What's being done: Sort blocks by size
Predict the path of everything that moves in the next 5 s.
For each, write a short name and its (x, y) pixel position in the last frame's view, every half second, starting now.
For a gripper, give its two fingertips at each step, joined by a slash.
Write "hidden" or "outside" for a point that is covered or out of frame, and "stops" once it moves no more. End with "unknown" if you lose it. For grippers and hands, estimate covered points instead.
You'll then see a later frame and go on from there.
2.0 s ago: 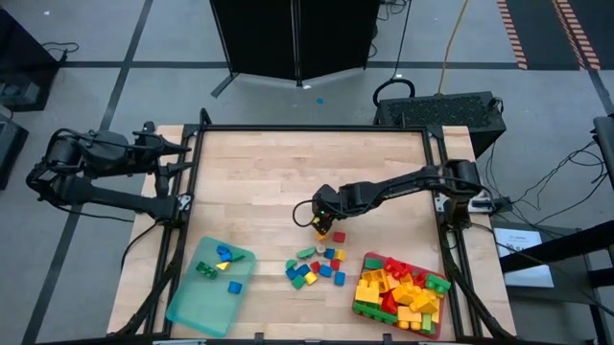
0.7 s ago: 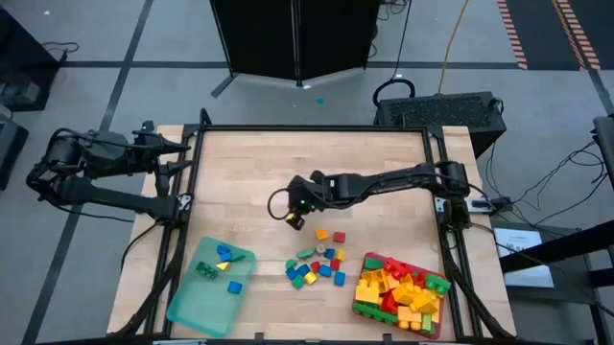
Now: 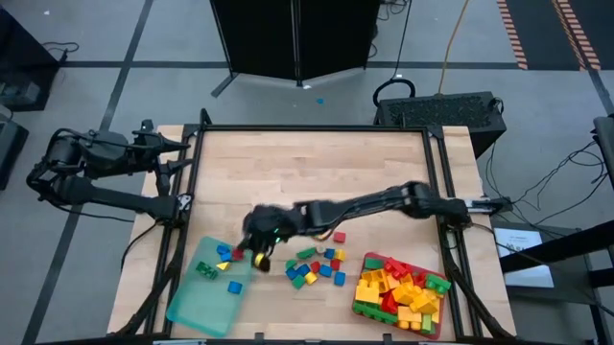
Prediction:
small red cube: (237, 254) (235, 271) (238, 275) (240, 277) (240, 277) (240, 277) (240, 277) (240, 277) (240, 277) (240, 277) (233, 283)
long green studded brick: (306, 253) (306, 253) (306, 253) (306, 253) hidden hidden hidden (242, 233) (224, 252) (227, 257) (242, 269)
robot's right gripper: (239, 243)/(239, 243) (232, 265)/(232, 265) (233, 265)/(233, 258) (294, 244)/(293, 233) (306, 257)/(304, 247) (305, 258)/(303, 248) (304, 251)/(303, 246) (243, 238)/(243, 233) (219, 256)/(218, 251) (223, 262)/(223, 258) (228, 263)/(229, 249)

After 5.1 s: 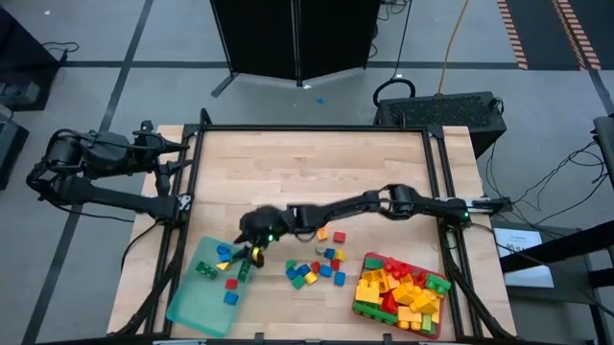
light red cube: (339, 237) (339, 237) (339, 237) (339, 237) hidden hidden (263, 218) (229, 244) (227, 259) (231, 269) (231, 269)
robot's right gripper: (230, 257)/(231, 244) (308, 218)/(310, 201) (349, 221)/(355, 209) (337, 237)/(340, 223) (336, 242)/(339, 228) (338, 237)/(340, 231) (295, 224)/(298, 217) (226, 246)/(226, 238) (224, 263)/(224, 256) (236, 260)/(239, 243) (316, 233)/(317, 216)

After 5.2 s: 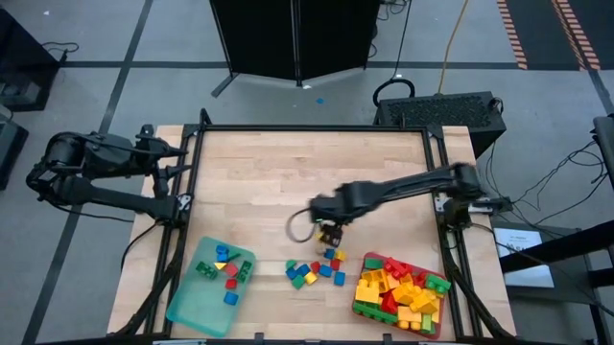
small orange-yellow brick: (321, 234) (321, 234) hidden hidden hidden hidden (227, 242) (236, 257) stops
robot's right gripper: (328, 229)/(333, 212) (315, 226)/(328, 220) (313, 230)/(326, 223) (314, 231)/(327, 224) (317, 235)/(326, 230) (300, 234)/(305, 230) (226, 243)/(228, 235) (232, 262)/(234, 254) (236, 260)/(241, 243) (317, 249)/(320, 231) (319, 256)/(322, 240)

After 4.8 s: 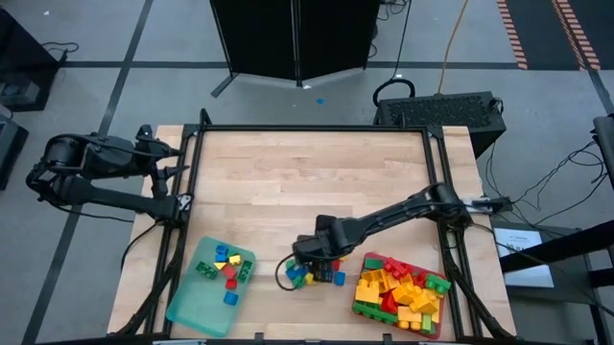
small beige cylinder: hidden hidden hidden hidden hidden (233, 244) hidden (232, 269) stops
robot's right gripper: (316, 260)/(318, 243) (316, 255)/(318, 239) (316, 255)/(318, 239) (317, 251)/(318, 244) (282, 241)/(283, 233) (227, 251)/(226, 243) (217, 273)/(216, 267) (228, 265)/(231, 250) (296, 256)/(293, 236) (286, 273)/(282, 255) (290, 271)/(287, 254)

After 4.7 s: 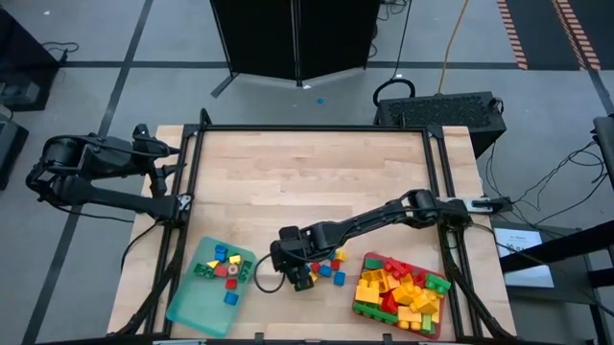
green rounded block: hidden hidden hidden (228, 253) (234, 258) (240, 270) (241, 276) stops
small yellow block: (340, 255) (340, 255) (340, 255) (340, 255) (340, 255) (340, 255) hidden hidden hidden hidden (359, 255)
robot's right gripper: (287, 275)/(283, 256) (290, 267)/(287, 254) (284, 259)/(284, 254) (226, 244)/(226, 239) (228, 264)/(227, 259) (240, 262)/(240, 249) (324, 268)/(326, 255) (327, 261)/(331, 249) (328, 260)/(330, 251) (323, 255)/(323, 255) (338, 249)/(338, 243)

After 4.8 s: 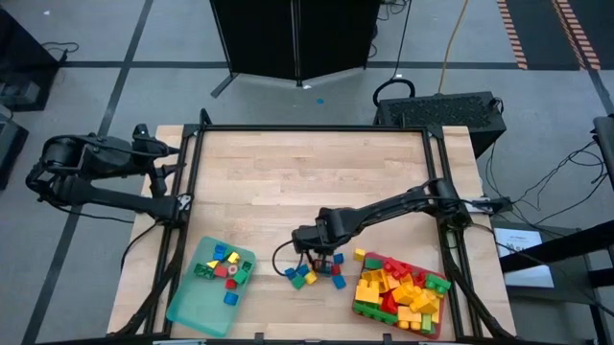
blue cube: (339, 259) hidden hidden hidden hidden hidden (263, 242) (242, 258) hidden hidden hidden
small red cube: (335, 269) hidden hidden (329, 267) (329, 266) (327, 264) (323, 264) stops
robot's right gripper: (319, 246)/(319, 246) (342, 262)/(341, 243) (340, 268)/(339, 250) (335, 264)/(336, 252) (343, 269)/(344, 255) (341, 265)/(341, 258) (303, 248)/(304, 241) (235, 263)/(234, 255) (233, 267)/(233, 253) (284, 241)/(287, 228) (342, 235)/(347, 222)

